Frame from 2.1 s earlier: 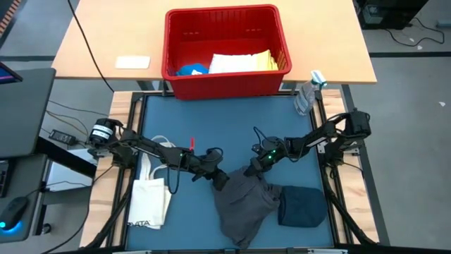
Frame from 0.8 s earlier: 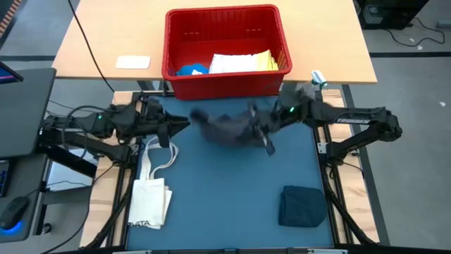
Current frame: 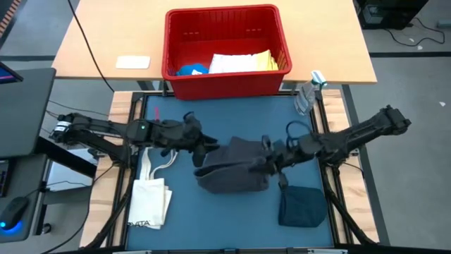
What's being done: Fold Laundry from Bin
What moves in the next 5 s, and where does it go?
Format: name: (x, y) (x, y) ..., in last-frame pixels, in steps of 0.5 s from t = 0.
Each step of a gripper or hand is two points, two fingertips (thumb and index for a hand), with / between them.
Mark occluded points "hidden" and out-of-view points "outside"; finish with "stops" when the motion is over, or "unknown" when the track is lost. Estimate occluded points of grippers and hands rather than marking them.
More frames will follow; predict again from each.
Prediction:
dark gray shorts: (233, 167) (243, 136) (245, 142) (242, 135) (230, 126) (227, 150) (226, 151) (223, 145) (222, 143) (227, 148) (231, 151)
robot's left gripper: (217, 142)/(219, 147) (209, 119)/(211, 128) (230, 117)/(228, 137) (228, 118)/(228, 120) (219, 102)/(219, 104) (215, 176)/(215, 178) (214, 147)/(215, 148) (212, 129)/(213, 130) (209, 118)/(213, 120) (212, 124)/(217, 129) (220, 148)/(224, 154)
robot's right gripper: (249, 167)/(248, 166) (269, 130)/(269, 129) (267, 136)/(267, 134) (262, 120)/(262, 118) (260, 109)/(260, 107) (249, 183)/(249, 183) (244, 150)/(244, 149) (245, 130)/(248, 129) (244, 117)/(249, 116) (239, 146)/(243, 145) (265, 158)/(268, 155)

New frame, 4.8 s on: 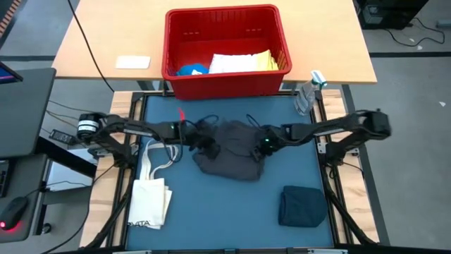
folded navy cloth: (302, 207) (302, 207) (302, 207) (302, 207) (302, 207) (289, 203) (269, 192) (242, 163) (236, 155) stops
robot's left gripper: (215, 141)/(220, 146) (223, 153)/(227, 158) (233, 145)/(237, 149) (237, 162)/(238, 170) (233, 172)/(234, 181) (221, 181)/(224, 189) (221, 174)/(225, 182) (214, 165)/(218, 172) (214, 152)/(218, 160) (221, 150)/(225, 157) (214, 142)/(218, 149)
robot's right gripper: (252, 157)/(255, 154) (284, 166)/(286, 162) (303, 193)/(303, 188) (304, 212)/(297, 198) (293, 213)/(281, 202) (286, 205)/(285, 204) (263, 182)/(263, 181) (235, 147)/(236, 146) (233, 150)/(233, 149) (233, 139)/(236, 137) (231, 122)/(234, 119)

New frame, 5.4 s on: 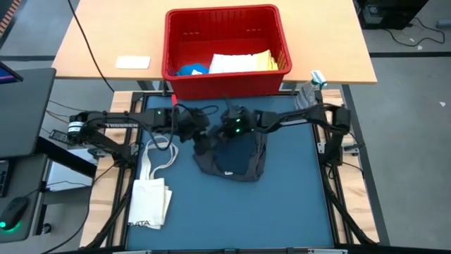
dark gray shorts: (232, 151) (240, 159) (269, 169) (271, 170) (271, 170) (271, 170) (279, 174) (284, 176) stops
folded navy cloth: (235, 152) (244, 159) (272, 169) (275, 170) (275, 170) (275, 170) (283, 174) (288, 176) stops
bright blue cloth: (192, 74) (192, 74) (192, 74) (192, 74) (192, 74) (192, 74) (192, 74) (192, 74) (192, 74) (191, 79) (188, 88)
red plastic bin: (226, 52) (226, 52) (226, 52) (226, 52) (226, 52) (226, 52) (226, 52) (226, 52) (226, 52) (224, 55) (220, 62)
white cloth: (233, 66) (233, 66) (233, 66) (233, 66) (233, 66) (233, 66) (233, 66) (233, 66) (233, 66) (231, 72) (228, 80)
yellow cloth: (265, 64) (265, 64) (265, 64) (265, 64) (265, 64) (265, 64) (265, 64) (265, 64) (265, 64) (263, 70) (261, 78)
robot's left gripper: (206, 130)/(210, 137) (205, 123)/(209, 130) (202, 113)/(206, 120) (197, 110)/(201, 117) (195, 107)/(200, 113) (194, 104)/(199, 110) (191, 100)/(197, 106) (198, 77)/(203, 82) (194, 35)/(200, 39) (199, 68)/(204, 71) (185, 95)/(189, 100)
robot's right gripper: (213, 136)/(215, 133) (227, 154)/(228, 152) (255, 160)/(256, 159) (252, 144)/(253, 143) (240, 144)/(241, 142) (238, 157)/(238, 156) (262, 167)/(262, 167) (244, 123)/(244, 120) (247, 94)/(249, 92) (245, 97)/(247, 95) (244, 110)/(245, 108)

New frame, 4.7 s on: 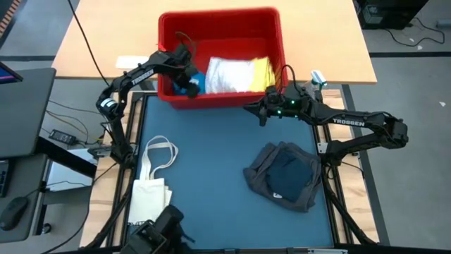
bright blue cloth: (190, 84) (187, 92) (186, 95) (186, 94) (196, 68) (207, 79) (208, 146) (207, 176) (211, 179) (215, 182) (222, 181)
red plastic bin: (221, 58) (219, 65) stops
white cloth: (230, 76) (227, 83) stops
hand on the left: outside (173, 246)/(162, 233) (171, 237)/(162, 222) (170, 226)/(162, 211) outside outside outside outside outside outside outside
robot's left gripper: (192, 90)/(196, 94) (187, 78)/(192, 83) (187, 78)/(193, 82) (186, 87)/(189, 90) (193, 52)/(193, 52) (195, 54)/(195, 54) (208, 126)/(208, 126) (204, 159)/(204, 161) (213, 164)/(213, 167) (215, 164)/(215, 166) (215, 154)/(215, 160)
robot's right gripper: (243, 107)/(244, 105) (243, 105)/(244, 102) (254, 80)/(259, 77) (261, 71)/(267, 70) (256, 78)/(260, 76) (247, 100)/(248, 96) (243, 117)/(243, 112) (242, 139)/(244, 135) (222, 156)/(226, 154) (215, 164)/(219, 161) (224, 167)/(224, 167)

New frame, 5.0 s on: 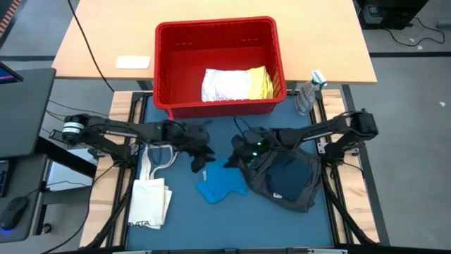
bright blue cloth: (222, 181) (235, 187) (247, 193) (250, 195) (244, 193) (233, 169) (221, 145) (217, 158) (217, 174) (218, 177) (221, 182)
robot's left gripper: (215, 154)/(215, 160) (223, 147)/(219, 161) (236, 158)/(232, 170) (244, 167)/(238, 177) (247, 175)/(237, 184) (233, 168)/(232, 168) (211, 130)/(211, 130) (201, 165)/(201, 165) (200, 169)/(200, 176) (206, 174)/(202, 187) (204, 173)/(204, 173)
robot's right gripper: (224, 167)/(224, 167) (248, 173)/(247, 172) (258, 177)/(257, 176) (262, 178)/(261, 178) (260, 177)/(259, 176) (244, 166)/(244, 165) (239, 128)/(239, 127) (231, 167)/(231, 167) (236, 181)/(236, 180) stops

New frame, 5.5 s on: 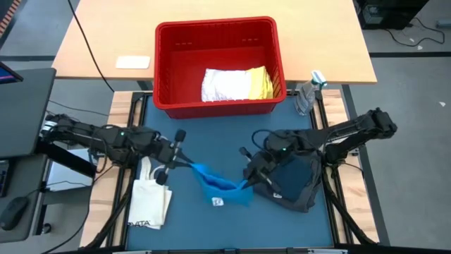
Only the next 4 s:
bright blue cloth: (223, 188) (220, 190) (215, 189) (216, 180) (218, 180) (222, 173) (216, 183) (213, 175) (211, 159)
robot's left gripper: (196, 166)/(196, 167) (211, 173)/(211, 174) (213, 174)/(212, 175) (217, 172)/(216, 173) (217, 164)/(216, 165) (201, 150)/(199, 156) (200, 155)/(196, 165) (194, 151)/(194, 159) (193, 151)/(194, 158)
robot's right gripper: (242, 189)/(241, 188) (219, 178)/(219, 177) (216, 173)/(211, 164) (213, 182)/(207, 173) (214, 180)/(213, 179) (218, 166)/(217, 165) (213, 172)/(212, 172) (202, 159)/(204, 158) (202, 131)/(208, 131)

